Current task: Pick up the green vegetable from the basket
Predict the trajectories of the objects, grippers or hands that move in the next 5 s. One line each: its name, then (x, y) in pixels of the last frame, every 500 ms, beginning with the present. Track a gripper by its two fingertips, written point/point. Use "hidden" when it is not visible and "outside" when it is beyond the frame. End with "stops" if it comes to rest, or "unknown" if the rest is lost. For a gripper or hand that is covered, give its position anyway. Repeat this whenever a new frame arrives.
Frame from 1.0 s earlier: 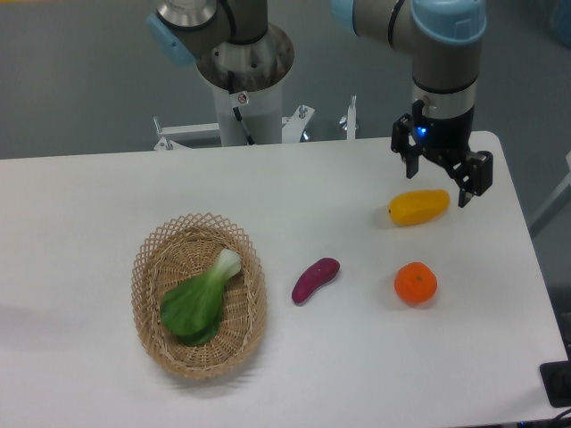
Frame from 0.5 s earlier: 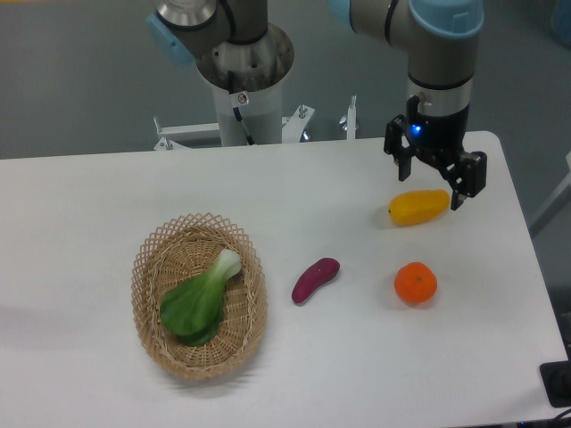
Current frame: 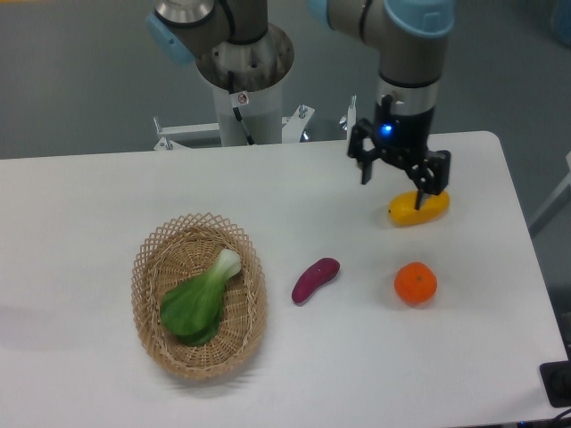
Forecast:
green bok choy: (198, 300) (198, 300) (198, 300) (198, 300) (198, 300) (198, 300) (198, 300) (200, 304) (226, 308) (305, 290) (377, 274)
gripper: (417, 207)/(367, 184) (355, 213)/(304, 194) (274, 252)/(232, 225) (232, 277)/(192, 251) (229, 278)/(191, 252) (233, 279)/(196, 254) (231, 277)/(211, 264) (228, 277)/(217, 270) (247, 284)/(234, 277) (329, 263)/(315, 255) (412, 243)/(398, 235)

